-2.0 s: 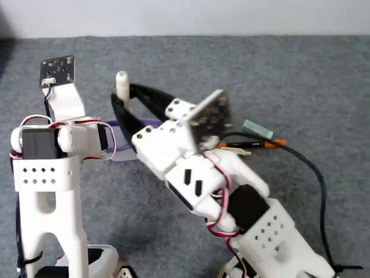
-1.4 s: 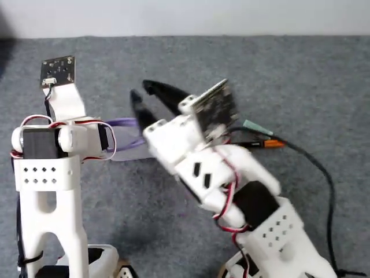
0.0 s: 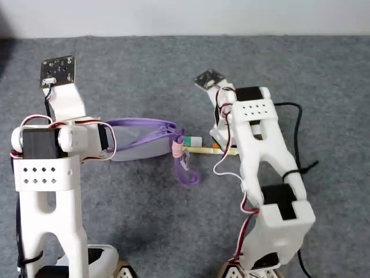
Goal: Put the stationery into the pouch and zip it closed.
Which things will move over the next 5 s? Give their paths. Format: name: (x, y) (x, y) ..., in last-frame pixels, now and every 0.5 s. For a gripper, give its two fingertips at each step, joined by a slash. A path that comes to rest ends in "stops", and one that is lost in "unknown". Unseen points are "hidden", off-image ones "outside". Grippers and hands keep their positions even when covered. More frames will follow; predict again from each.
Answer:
right gripper: (230, 146)/(249, 132) (232, 146)/(250, 132) (232, 147)/(249, 134) (232, 147)/(248, 135) (233, 148)/(248, 137) (235, 149)/(249, 137) (236, 151)/(250, 138) (235, 148)/(249, 136) (233, 148)/(247, 137) (234, 146)/(243, 139) (234, 145)/(241, 140)

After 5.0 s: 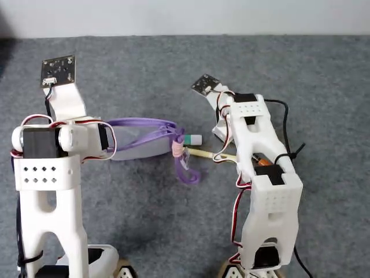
purple mesh zipper pouch: (134, 139) (134, 139) (134, 139) (134, 140) (134, 140) (134, 140) (129, 138) (121, 134) (118, 132) stops
orange and black marker: (246, 151) (257, 155) (212, 133) (166, 112) (139, 98) hidden hidden hidden hidden hidden hidden
left gripper: (102, 139)/(102, 134) (102, 139)/(102, 134) (102, 140)/(102, 135) (102, 141)/(102, 136) (102, 141)/(102, 137) (102, 141)/(102, 137) (97, 142)/(97, 137) (89, 142)/(88, 138) (86, 142)/(84, 138) stops
right gripper: (234, 145)/(241, 140) (239, 138)/(246, 132) (196, 110)/(206, 104) (152, 82)/(166, 77) (128, 72)/(144, 65) (131, 88)/(150, 76) (160, 109)/(181, 96) (207, 132)/(228, 123) (216, 145)/(237, 136) (202, 155)/(221, 145) (197, 159)/(215, 147)

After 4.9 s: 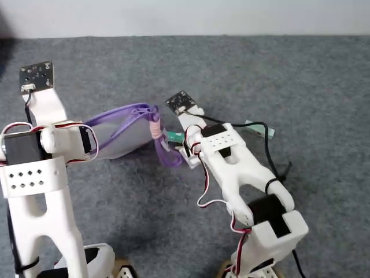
purple mesh zipper pouch: (118, 132) (118, 132) (118, 132) (118, 132) (119, 132) (127, 129) (135, 127) (132, 129) (118, 138) (116, 145) (116, 146)
orange and black marker: hidden hidden hidden hidden hidden hidden (133, 135) (128, 138) (114, 147) (113, 153) hidden
yellow pen: hidden (213, 156) (221, 158) (217, 158) (213, 159) (195, 128) (176, 98) (155, 76) (150, 72) (119, 81) (99, 99)
green and white glue stick: (179, 138) (179, 137) (180, 138) (180, 138) (181, 138) (182, 139) (183, 141) (184, 141) hidden hidden (187, 140)
left gripper: (86, 142)/(84, 138) (86, 142)/(84, 138) (86, 142)/(84, 138) (86, 142)/(84, 138) (87, 141)/(86, 137) (94, 136)/(93, 131) (101, 131)/(100, 126) (98, 132)/(98, 128) (85, 142)/(84, 138) (101, 144)/(100, 139) (106, 144)/(104, 138)
right gripper: (194, 159)/(213, 148) (208, 156)/(223, 145) (209, 155)/(223, 145) (200, 155)/(211, 145) (202, 149)/(208, 143) (183, 118)/(193, 113) (165, 88)/(178, 84) (143, 67)/(158, 62) (137, 61)/(152, 56) (105, 73)/(122, 66) (85, 93)/(98, 87)

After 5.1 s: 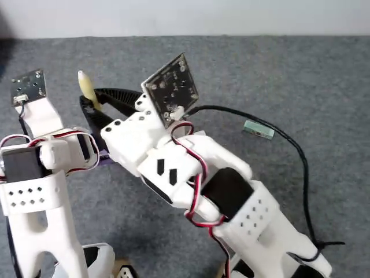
purple mesh zipper pouch: (116, 146) (116, 146) (116, 145) (117, 142) (111, 145) (102, 153) (99, 158) stops
orange and black marker: hidden hidden hidden hidden (103, 159) (99, 162) (96, 164) stops
yellow pen: (95, 103) (106, 133) (114, 153) hidden (105, 159) (101, 162) (98, 164) stops
left gripper: (106, 144)/(104, 138) (106, 144)/(104, 138) (105, 143)/(103, 137) (103, 142)/(102, 136) (84, 155)/(83, 149) (69, 164)/(67, 159) stops
right gripper: (82, 98)/(94, 91) (92, 106)/(109, 93) (117, 128)/(127, 118) (135, 130)/(139, 126) (140, 125)/(144, 121) (151, 110)/(156, 106) (173, 123)/(183, 117) (181, 143)/(193, 132) (179, 151)/(187, 134) (180, 146)/(186, 135) (180, 140)/(190, 131)

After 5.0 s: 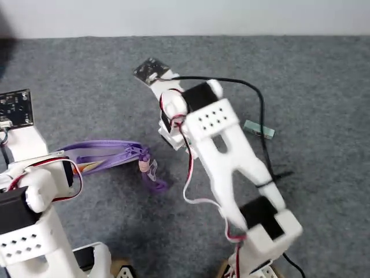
purple mesh zipper pouch: (99, 158) (99, 158) (99, 158) (101, 162) (102, 167) stops
green and white glue stick: hidden (150, 127) (132, 128) (109, 130) (95, 143) (95, 154) (102, 161) (108, 166) stops
right gripper: (180, 140)/(190, 131) (151, 136)/(168, 127) (120, 135)/(140, 123) (96, 135)/(116, 120) (82, 147)/(99, 131) (86, 154)/(102, 136) (100, 152)/(118, 130) (123, 149)/(142, 125) (182, 143)/(200, 124) (241, 137)/(258, 122) (253, 136)/(267, 123)

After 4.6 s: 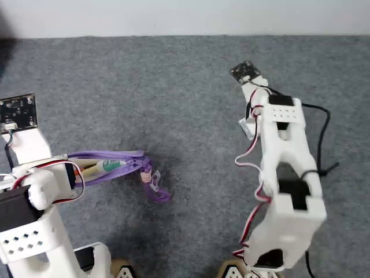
mint green eraser: hidden hidden hidden hidden hidden (142, 143) (98, 149) (90, 154) (97, 158) (97, 158) (96, 170)
right gripper: (253, 136)/(270, 122) (253, 136)/(266, 123) (254, 136)/(262, 124) (251, 139)/(260, 130) (195, 142)/(210, 134) (129, 144)/(147, 135) (84, 151)/(102, 137) (83, 154)/(98, 140) (104, 155)/(120, 136) (101, 180)/(105, 174) (106, 175)/(110, 170)

